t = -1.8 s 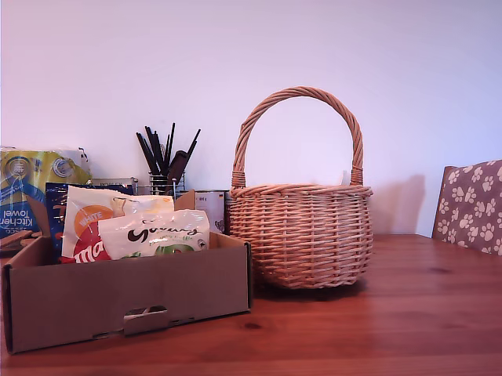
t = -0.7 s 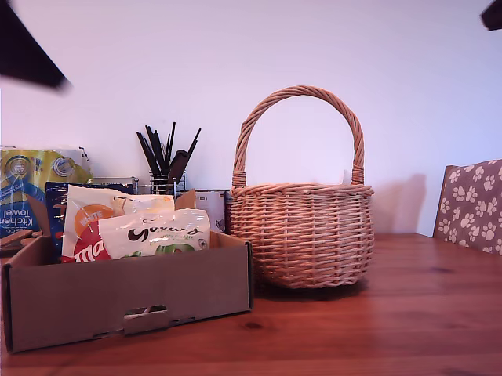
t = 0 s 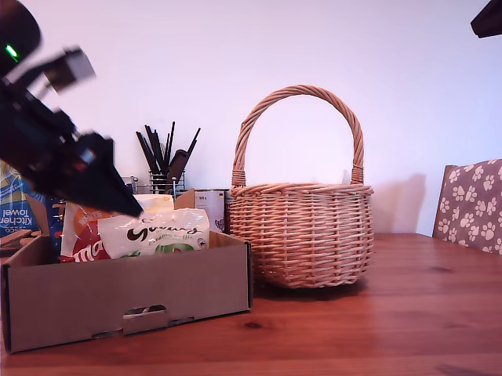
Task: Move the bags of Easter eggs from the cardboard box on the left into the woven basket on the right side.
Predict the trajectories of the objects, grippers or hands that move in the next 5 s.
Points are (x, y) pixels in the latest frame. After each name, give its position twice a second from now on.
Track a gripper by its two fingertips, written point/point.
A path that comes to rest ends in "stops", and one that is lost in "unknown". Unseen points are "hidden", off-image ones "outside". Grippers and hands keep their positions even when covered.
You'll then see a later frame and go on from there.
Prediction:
white and green Galaxy bag: (156, 256) (158, 251) (166, 252) (181, 210) (199, 156) (239, 108) (291, 107) (301, 162) (294, 209) hidden hidden
cardboard box: (127, 276) (127, 276) (127, 276) (133, 275) (141, 275) (145, 274) stops
left gripper: (144, 211)/(138, 217) (153, 218)/(147, 223) (171, 242)/(165, 247) (187, 207)/(181, 211) (203, 157)/(197, 160) (241, 109)/(236, 113) (292, 107)/(287, 112) (303, 153)/(291, 157) (298, 179)/(273, 184) (293, 173)/(274, 178) (254, 143)/(245, 146)
right gripper: (471, 24)/(478, 38) (471, 24)/(478, 38) (471, 24)/(478, 38) (471, 24)/(478, 38) (471, 24)/(478, 38) (471, 24)/(478, 38) (471, 24)/(478, 38) (471, 24)/(478, 38) (471, 24)/(478, 38) (465, 16)/(472, 30) (465, 16)/(472, 30)

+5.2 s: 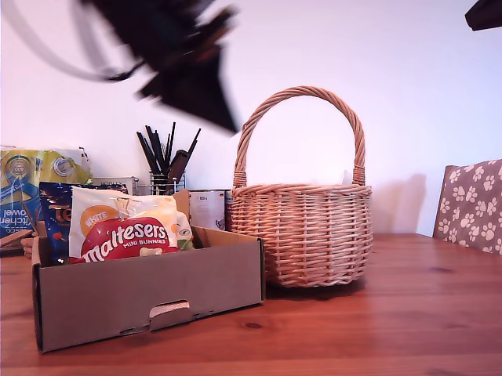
red and white Maltesers bag: (124, 239) (124, 239) (124, 239) (130, 243) (138, 252) (139, 254) (149, 196) (195, 136) (267, 100) (296, 92) (303, 133)
left gripper: (238, 131)/(234, 133) (100, 132)/(94, 138) (134, 192)/(129, 196) (142, 226)/(136, 230) (153, 261)/(146, 265) (152, 264)/(144, 268) (157, 202)/(151, 205) (204, 139)/(199, 144) (273, 99)/(267, 105) (305, 94)/(298, 99) (311, 142)/(303, 146)
right gripper: (465, 16)/(472, 30) (443, 25)/(451, 41) (423, 40)/(431, 56) (423, 36)/(431, 52) (422, 34)/(431, 51) (422, 34)/(431, 51) (422, 34)/(431, 51) (437, 49)/(444, 63) (453, 59)/(461, 72) stops

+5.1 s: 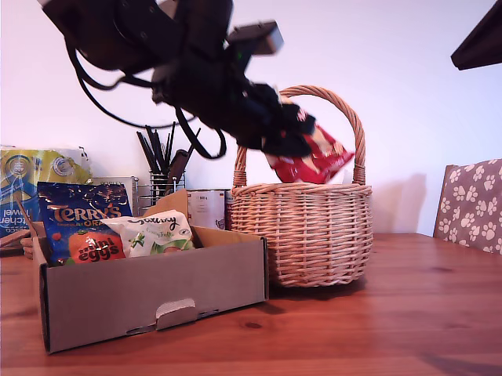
red and white Maltesers bag: (304, 142) (300, 181) (290, 217) stops
blue Terry's mini eggs bag: (88, 232) (88, 232) (88, 232) (88, 232) (88, 232) (89, 230) (90, 227) (92, 224) (97, 230) (105, 173) (173, 110)
white and green Galaxy bag: (155, 248) (155, 248) (155, 248) (155, 248) (155, 248) (156, 246) (157, 242) (159, 239) (160, 244) (158, 249) (155, 254)
left gripper: (312, 151)/(304, 155) (315, 154)/(290, 158) (304, 148)/(296, 149) (176, 146)/(170, 149) (114, 147)/(109, 151) (102, 164)/(96, 168) (112, 191)/(105, 195) (122, 218)/(115, 223) (121, 256)/(113, 260) (115, 200)/(107, 204) (178, 126)/(172, 130)

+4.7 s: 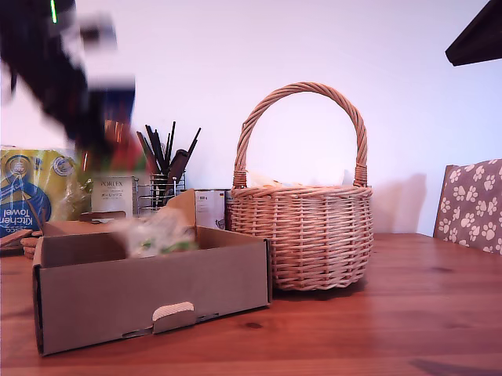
red and white Maltesers bag: (290, 217) (290, 217) (290, 217) (290, 217) (290, 219) (290, 219) (289, 219) (285, 219) (280, 219) (271, 219) (270, 219)
blue Terry's mini eggs bag: (108, 131) (217, 96) (266, 127) (296, 152) (300, 168) (294, 160) (289, 152) (295, 196) (295, 194) (282, 154) (264, 151)
white and green Galaxy bag: (157, 250) (154, 256) (154, 256) (154, 256) (154, 256) (152, 256) (150, 256) (149, 256) stops
cardboard box: (149, 276) (149, 276) (149, 276) (149, 276) (149, 276) (144, 276) (140, 276) (136, 277) (131, 277) (127, 277) (127, 277)
woven basket: (302, 212) (302, 212) (302, 212) (302, 212) (302, 212) (302, 213) (301, 213) (297, 210) (293, 210) (280, 210) (279, 210)
left gripper: (113, 151)/(106, 155) (222, 109)/(216, 114) (275, 140)/(266, 143) (309, 166)/(296, 168) (315, 184)/(296, 186) (319, 165)/(288, 167) (324, 146)/(280, 147) (324, 188)/(271, 193) (323, 189)/(281, 186) (326, 146)/(281, 145) (304, 136)/(259, 146)
right gripper: (446, 52)/(453, 66) (445, 51)/(453, 65) (445, 50)/(453, 65) (445, 50)/(453, 64) (445, 50)/(453, 63) (443, 48)/(451, 62) (442, 46)/(450, 60) (437, 40)/(445, 55) stops

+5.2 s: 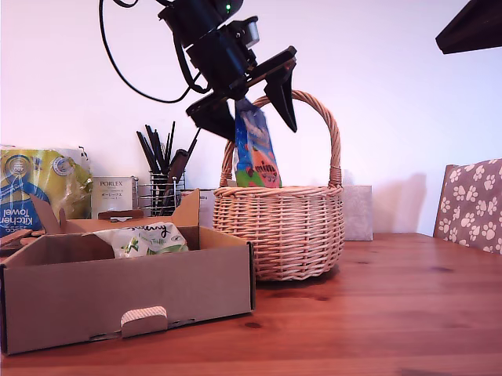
blue Terry's mini eggs bag: (256, 150) (257, 149) (261, 135) (279, 177) (288, 195) stops
left gripper: (296, 132)/(250, 146) (297, 124)/(249, 152) (296, 89)/(251, 130) (299, 106)/(257, 137) (241, 104)/(228, 111) (205, 139)/(197, 143) (172, 157)/(157, 167) (140, 163)/(109, 185) (128, 173)/(84, 203) (145, 191)/(91, 221) (162, 208)/(98, 239)
right gripper: (435, 38)/(443, 54) (431, 30)/(438, 46) (424, 25)/(432, 42) (423, 22)/(431, 39) (425, 26)/(433, 43) (427, 58)/(435, 73) (429, 71)/(437, 85) (431, 71)/(440, 85) (432, 70)/(440, 84) (430, 68)/(438, 81) (428, 65)/(436, 79)

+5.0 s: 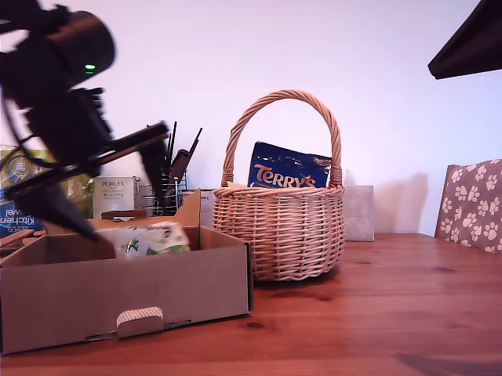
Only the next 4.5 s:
white and green Galaxy bag: (147, 255) (147, 255) (154, 252) (172, 239) (169, 157) (211, 124) (268, 121) (280, 158) (289, 189) (289, 194)
left gripper: (162, 208)/(98, 239) (173, 251)/(94, 270) (172, 241)/(123, 258) (175, 235)/(161, 233) (173, 138)/(162, 135) (212, 103)/(203, 102) (268, 97)/(255, 101) (285, 124)/(260, 131) (297, 144)/(263, 154) (294, 137)/(260, 150)

